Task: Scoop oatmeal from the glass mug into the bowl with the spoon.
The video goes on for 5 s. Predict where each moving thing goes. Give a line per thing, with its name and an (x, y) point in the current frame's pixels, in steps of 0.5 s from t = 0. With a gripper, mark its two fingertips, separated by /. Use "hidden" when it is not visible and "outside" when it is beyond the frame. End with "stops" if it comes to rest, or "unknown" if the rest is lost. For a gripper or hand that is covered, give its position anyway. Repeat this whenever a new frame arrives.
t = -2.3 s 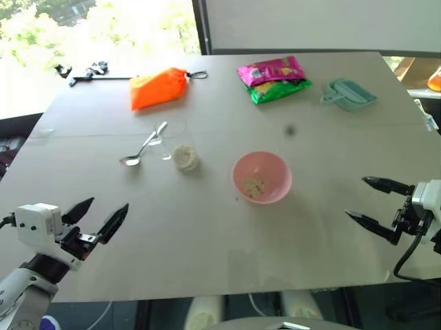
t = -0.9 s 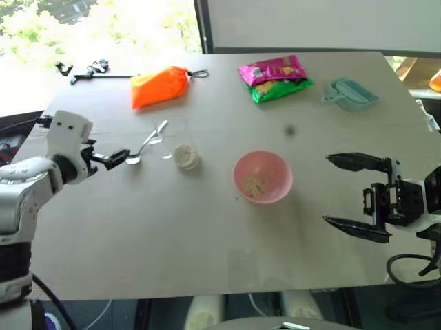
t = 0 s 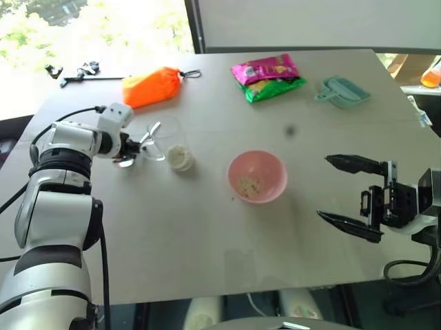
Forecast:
metal spoon: (136, 148) (118, 154) (95, 161) (112, 140) (194, 138) (254, 150) (264, 156) (267, 158) (268, 157) (283, 140) (319, 143)
left gripper: (130, 140)/(141, 146) (119, 148)/(123, 150) (99, 154)/(103, 156) (114, 134)/(118, 138) (196, 134)/(199, 138) (254, 148)/(257, 152) (261, 155)/(263, 158) (263, 157)/(266, 160) (254, 143)/(262, 155) (187, 82)/(196, 90) (92, 142)/(108, 146)
right gripper: (325, 157)/(317, 211) (325, 158)/(317, 211) (326, 159)/(316, 211) (322, 162)/(311, 207) (304, 154)/(290, 187) (283, 140)/(268, 154) (278, 139)/(264, 151) (273, 141)/(266, 147) (276, 141)/(274, 144) (301, 119)/(300, 122) (337, 125)/(335, 128)

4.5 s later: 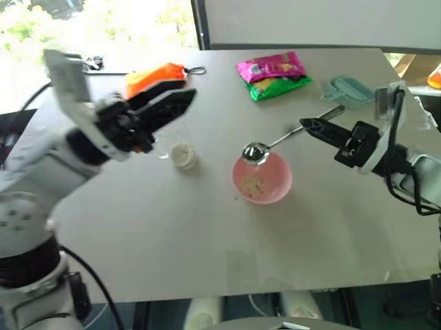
metal spoon: (283, 140) (319, 143) (331, 147) (333, 148) (333, 147) (330, 147) (302, 105) (273, 76) (256, 93) (238, 110) (231, 117)
glass mug: (174, 142) (174, 142) (174, 142) (174, 142) (174, 150) (176, 151) (200, 133) (218, 119) (222, 117) (225, 116) (226, 117)
left gripper: (187, 82)/(196, 90) (92, 142)/(108, 146) (135, 144)/(150, 149) (147, 144)/(165, 146) (151, 142)/(162, 145) (153, 140)/(160, 142) (180, 113)/(184, 117) (202, 91)/(206, 95) (206, 90)/(210, 94) (211, 89)/(214, 93) (213, 89)/(216, 93)
right gripper: (301, 119)/(300, 122) (337, 125)/(335, 128) (349, 131)/(347, 134) (351, 132)/(349, 135) (350, 131)/(349, 134) (346, 130)/(345, 134) (317, 85)/(316, 89) (284, 54)/(282, 59) (261, 73)/(258, 80) (237, 93)/(235, 101) (227, 105)/(224, 112)

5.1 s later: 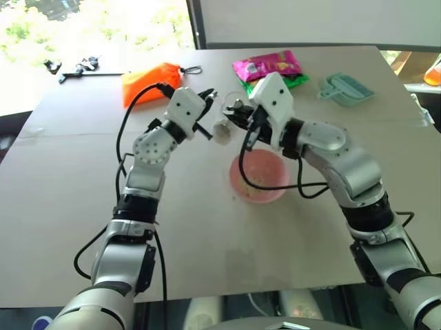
metal spoon: (230, 117) (244, 99) (250, 100) (252, 100) (255, 97) (256, 92) (267, 100) (277, 126) (271, 153) (273, 158) (280, 148)
glass mug: (225, 118) (229, 118) (228, 126) (227, 129) (226, 133) (225, 133) (225, 133) (224, 133) (222, 132) (220, 131) (206, 125)
left gripper: (214, 89)/(216, 93) (214, 89)/(217, 93) (212, 100)/(215, 104) (210, 106)/(213, 109) (206, 111)/(209, 114) (206, 113)/(209, 116) (205, 113)/(208, 116) (204, 112)/(206, 116) (202, 111)/(205, 114) (199, 110)/(202, 113) (183, 108)/(187, 111)
right gripper: (227, 107)/(223, 112) (244, 82)/(242, 85) (258, 79)/(256, 83) (264, 79)/(262, 83) (267, 76)/(265, 80) (268, 71)/(266, 75) (280, 78)/(278, 82) (289, 105)/(287, 109) (280, 132)/(277, 135) (276, 142)/(273, 147) (288, 130)/(285, 134)

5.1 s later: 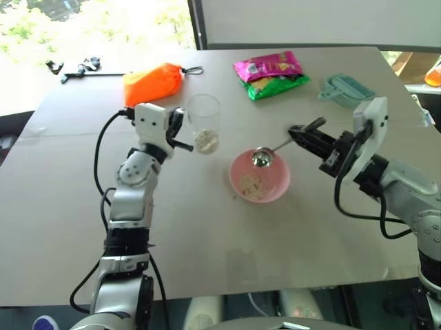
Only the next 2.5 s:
metal spoon: (282, 146) (273, 129) (238, 101) (223, 112) (208, 133) (193, 135)
glass mug: (203, 123) (189, 132) (199, 138) (205, 140) (199, 140) (187, 140)
left gripper: (179, 108)/(183, 111) (163, 122)/(169, 125) (175, 124)/(180, 127) (182, 123)/(187, 126) (173, 126)/(179, 128) (159, 129)/(165, 132)
right gripper: (291, 126)/(288, 131) (287, 107)/(285, 110) (250, 74)/(248, 78) (228, 82)/(226, 84) (246, 98)/(237, 109) (289, 100)/(268, 123)

